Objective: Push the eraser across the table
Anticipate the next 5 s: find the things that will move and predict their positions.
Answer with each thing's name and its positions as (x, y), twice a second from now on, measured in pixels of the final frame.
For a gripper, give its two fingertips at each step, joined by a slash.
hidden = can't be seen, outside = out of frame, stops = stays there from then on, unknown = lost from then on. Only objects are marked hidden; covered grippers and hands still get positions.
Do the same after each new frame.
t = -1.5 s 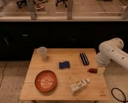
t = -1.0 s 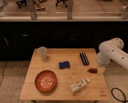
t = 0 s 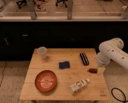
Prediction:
robot's right gripper: (99, 74)/(95, 60) (99, 74)/(95, 60) (99, 74)/(95, 60) (99, 74)/(95, 60) (98, 72)/(94, 58) (98, 71)/(94, 57) (98, 70)/(94, 56) (97, 68)/(94, 57) (96, 65)/(94, 58) (95, 61)/(94, 60) (94, 59)/(94, 58)

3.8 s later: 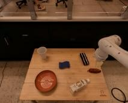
robot's right gripper: (97, 67)/(94, 57) (95, 62)/(95, 60) (94, 60)/(94, 59) (94, 58)/(93, 58) (93, 58)/(93, 57) (93, 57)/(93, 56) (92, 57)/(91, 56) (90, 56)/(90, 56) (88, 56)/(88, 56) (88, 56)/(87, 56) (87, 56)/(86, 56)

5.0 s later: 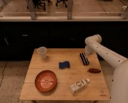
robot's right gripper: (87, 56)/(86, 56) (86, 57)/(85, 56) (85, 57)/(85, 57) (85, 58)/(84, 57) (85, 58)/(84, 58) (84, 59)/(84, 58) (84, 60)/(84, 59) (84, 61)/(83, 60) (83, 61)/(82, 61) (84, 63)/(83, 62) (83, 64)/(83, 63)

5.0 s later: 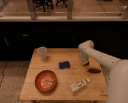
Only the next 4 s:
robot's right gripper: (83, 64)/(83, 63) (83, 64)/(82, 64) (81, 65)/(81, 64) (79, 65)/(79, 64) (77, 65)/(77, 64) (76, 65)/(75, 64) (74, 64)/(74, 64) (72, 64)/(71, 64) (69, 64)/(69, 64)

